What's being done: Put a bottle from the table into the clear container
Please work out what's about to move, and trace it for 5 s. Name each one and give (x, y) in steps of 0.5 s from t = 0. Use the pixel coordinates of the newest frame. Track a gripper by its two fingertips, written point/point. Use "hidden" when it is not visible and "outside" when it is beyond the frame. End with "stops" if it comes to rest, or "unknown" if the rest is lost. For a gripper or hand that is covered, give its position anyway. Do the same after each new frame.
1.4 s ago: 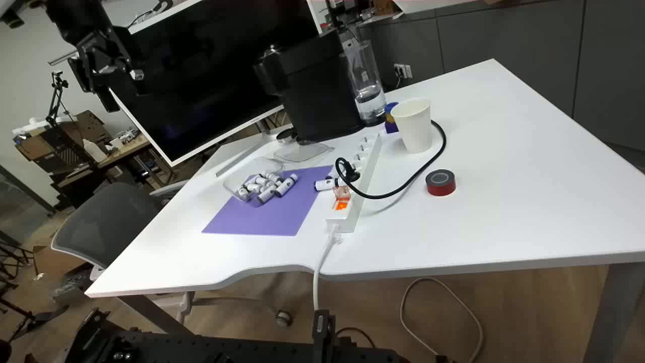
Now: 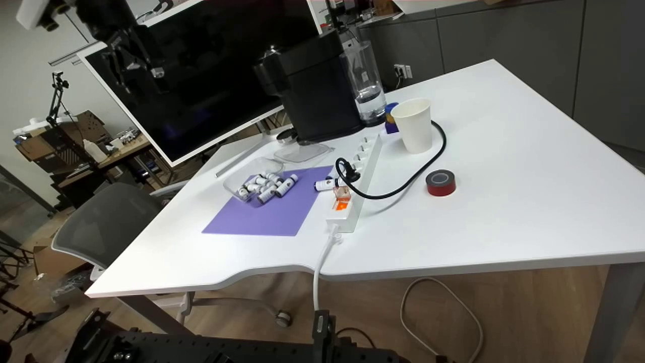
black two-finger gripper: (140, 102)/(164, 92) (212, 108)/(228, 107) (260, 128)/(261, 119) (271, 135)/(274, 124) (284, 156)/(288, 142) (293, 172)/(298, 155) (300, 181)/(307, 163) (307, 191)/(316, 171) (316, 193)/(323, 174) (316, 195)/(322, 178) (316, 197)/(319, 182)

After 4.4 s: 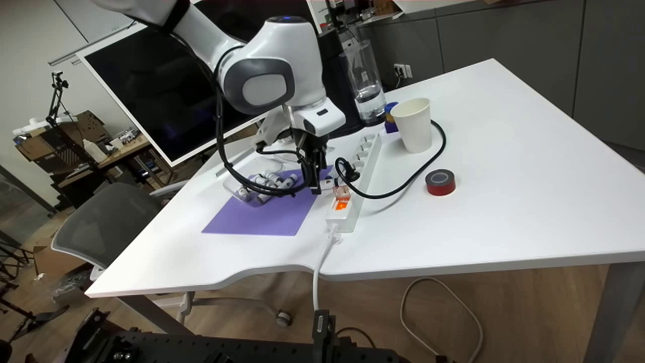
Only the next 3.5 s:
small white bottle with dark cap: (328, 185) (328, 185) (326, 180) (311, 154) (276, 131) (271, 147) (266, 163) (261, 178)
black two-finger gripper: (316, 195)/(322, 176) (316, 197)/(320, 182) (316, 190)/(319, 178) (302, 165)/(304, 156) (269, 144)/(270, 135) (263, 159)/(265, 150) (257, 174)/(259, 165) (251, 188)/(254, 179)

